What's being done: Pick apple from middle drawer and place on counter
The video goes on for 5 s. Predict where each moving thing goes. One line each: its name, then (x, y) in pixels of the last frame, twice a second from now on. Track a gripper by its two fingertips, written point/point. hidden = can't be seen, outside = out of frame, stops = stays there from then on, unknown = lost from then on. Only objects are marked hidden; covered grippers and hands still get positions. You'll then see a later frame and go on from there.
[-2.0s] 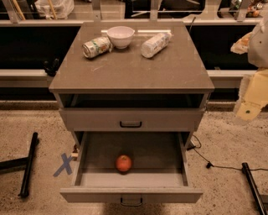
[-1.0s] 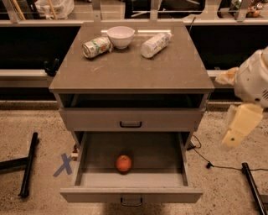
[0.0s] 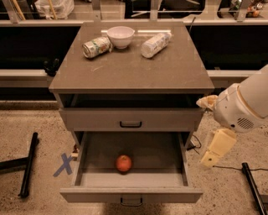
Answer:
robot gripper: (196, 103)/(202, 168) (189, 114)/(189, 173) (183, 121)/(183, 179) (177, 131)/(177, 187) (167, 147)/(167, 199) (165, 147)/(165, 199) (158, 146)/(159, 196) (152, 147)/(152, 192) (147, 145)/(144, 186) (141, 142)/(135, 182) (135, 141)/(128, 181)

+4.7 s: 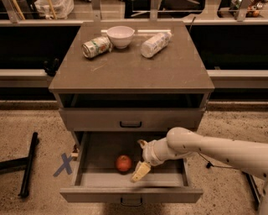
red apple: (124, 163) (124, 163) (124, 163) (124, 163) (124, 163) (121, 166) (120, 167) (121, 167) (123, 167) (130, 160) (137, 157)
robot gripper: (138, 141)/(131, 181) (134, 141)/(126, 180) (130, 143)/(122, 180) (128, 144)/(119, 181) (124, 149)/(117, 178) (120, 155)/(115, 175) (118, 157)/(114, 174) (118, 157)/(114, 174) (121, 156)/(117, 173) (127, 149)/(125, 168) (134, 146)/(131, 165)

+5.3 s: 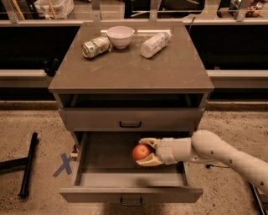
red apple: (142, 154) (149, 141) (152, 136) (155, 130) (156, 118) (154, 103) (151, 87) (147, 75) (144, 67) (140, 62) (135, 60)
robot gripper: (139, 142)/(137, 162) (146, 128)/(144, 151) (149, 123)/(147, 147) (152, 116)/(149, 140) (153, 104)/(150, 130) (151, 89)/(149, 116) (148, 73)/(145, 101) (145, 60)/(142, 87) (143, 52)/(138, 79) (140, 47)/(134, 72) (134, 46)/(129, 70)

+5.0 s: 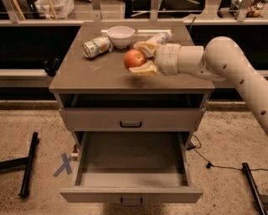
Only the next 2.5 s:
red apple: (135, 60) (130, 61) (127, 62) (124, 64) (122, 65) (117, 63)
robot gripper: (134, 46)/(129, 70) (129, 46)/(124, 69) (125, 45)/(121, 72) (123, 44)/(119, 78) (121, 42)/(116, 83) (130, 38)/(122, 88)

